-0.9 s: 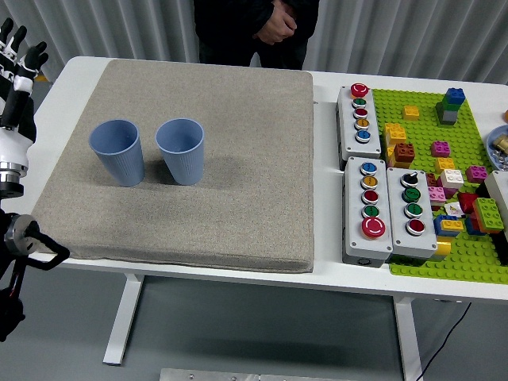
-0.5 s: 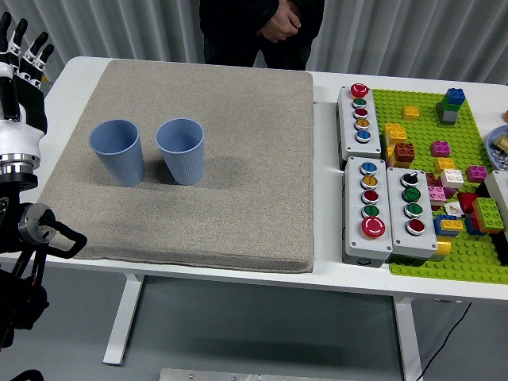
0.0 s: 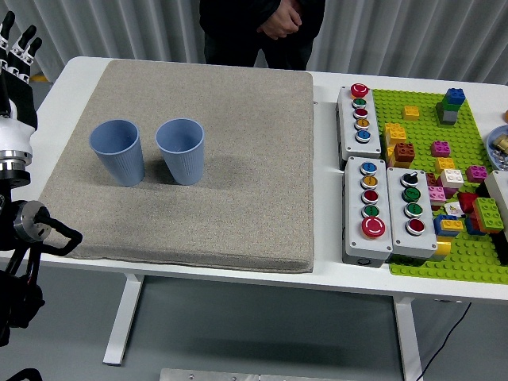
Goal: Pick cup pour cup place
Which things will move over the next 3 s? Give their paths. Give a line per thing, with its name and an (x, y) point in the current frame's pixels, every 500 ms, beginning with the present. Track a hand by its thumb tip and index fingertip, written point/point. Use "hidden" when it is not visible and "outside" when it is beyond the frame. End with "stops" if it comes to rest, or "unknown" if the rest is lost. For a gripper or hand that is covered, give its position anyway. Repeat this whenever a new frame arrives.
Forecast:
left robot hand: (0, 24)/(0, 14) (0, 25)/(0, 16) (0, 24)/(0, 14) (0, 28)/(0, 17) (1, 38)/(0, 24) (8, 40)/(6, 28) (14, 41)/(7, 30)

